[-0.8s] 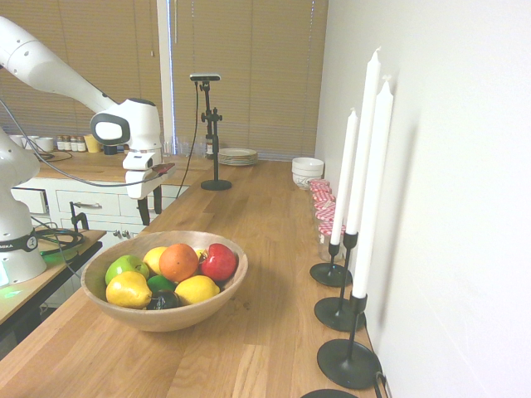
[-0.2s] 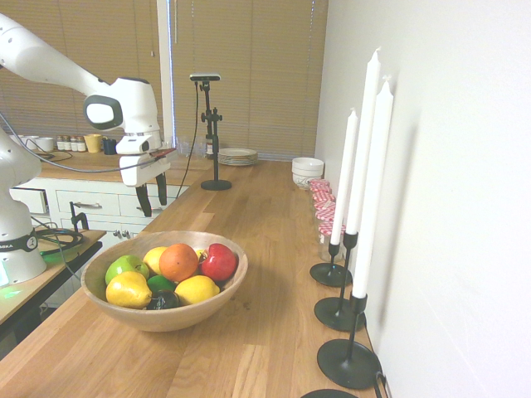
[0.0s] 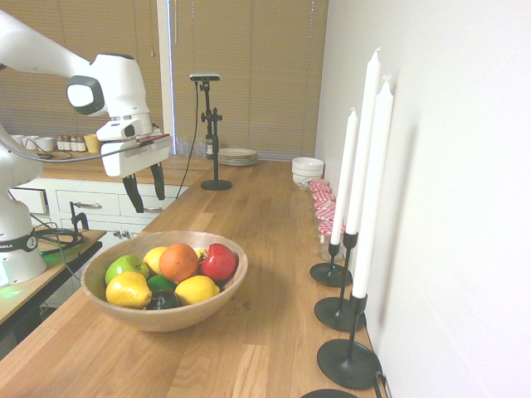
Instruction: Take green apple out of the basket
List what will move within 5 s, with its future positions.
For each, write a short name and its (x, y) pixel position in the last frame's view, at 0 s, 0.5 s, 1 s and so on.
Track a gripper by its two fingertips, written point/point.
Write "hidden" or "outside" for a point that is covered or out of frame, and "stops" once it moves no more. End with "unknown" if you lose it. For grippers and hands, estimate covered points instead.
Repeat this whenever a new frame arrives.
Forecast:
robot gripper: (141, 212)/(162, 200) (123, 239)/(153, 223) (104, 270)/(141, 248) (111, 278)/(148, 257) (117, 276)/(147, 260) (124, 273)/(145, 264) (131, 270)/(140, 267) (133, 269)/(138, 267) (130, 267)/(141, 260) (127, 260)/(150, 245) (123, 260)/(154, 242)

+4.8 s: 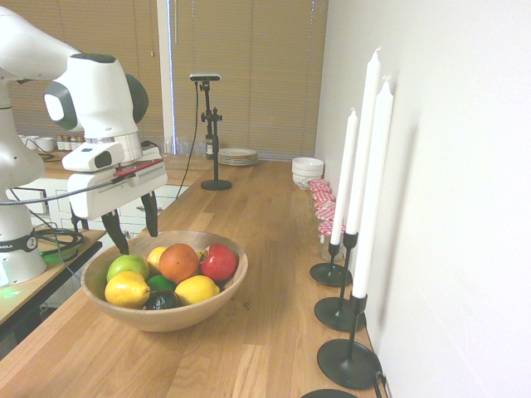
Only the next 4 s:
green apple: (129, 274) (130, 272) (132, 271) (134, 270) (134, 270) (150, 255) (177, 230) (204, 205) (208, 213)
robot gripper: (125, 255)/(154, 236) (122, 266)/(154, 248) (118, 277)/(154, 259) (115, 286)/(154, 269) (116, 285)/(154, 268) (136, 269)/(167, 253) (170, 242)/(190, 228) (203, 216)/(213, 203) (208, 224)/(216, 211)

